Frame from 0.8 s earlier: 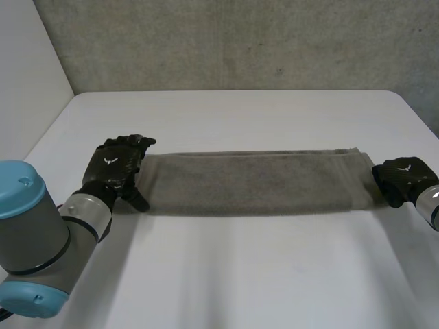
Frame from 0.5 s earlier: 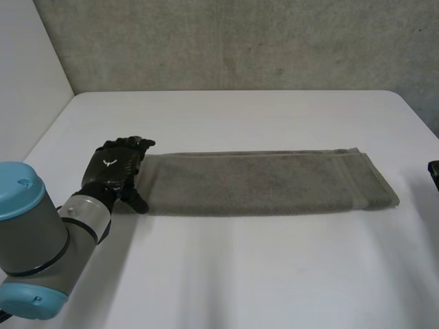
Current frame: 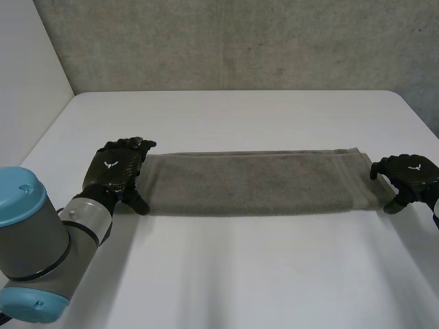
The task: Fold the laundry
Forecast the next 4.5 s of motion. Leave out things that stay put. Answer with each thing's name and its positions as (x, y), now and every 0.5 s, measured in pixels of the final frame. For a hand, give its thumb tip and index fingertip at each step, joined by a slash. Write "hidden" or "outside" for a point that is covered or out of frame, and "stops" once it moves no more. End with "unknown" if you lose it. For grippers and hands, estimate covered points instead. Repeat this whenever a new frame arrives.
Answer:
gray towel: (254, 182) (253, 180) (246, 182) (241, 187) (240, 191) (240, 191) (240, 190) (247, 191) (264, 206) (236, 212)
left black robot hand: (145, 212)/(155, 144) (145, 212)/(155, 144) (145, 212)/(155, 144) (145, 211)/(154, 143) (151, 211)/(160, 143) (155, 213)/(165, 145) (154, 215)/(165, 147) (154, 215)/(165, 146) (157, 158)/(165, 76) (176, 161)/(179, 84)
right black robot hand: (388, 210)/(373, 177) (388, 194)/(379, 180) (288, 160)/(277, 148) (217, 163)/(198, 142) (276, 205)/(257, 179) (321, 221)/(308, 196) (316, 216)/(306, 195) (325, 208)/(316, 195) (284, 175)/(273, 159) (257, 216)/(222, 160)

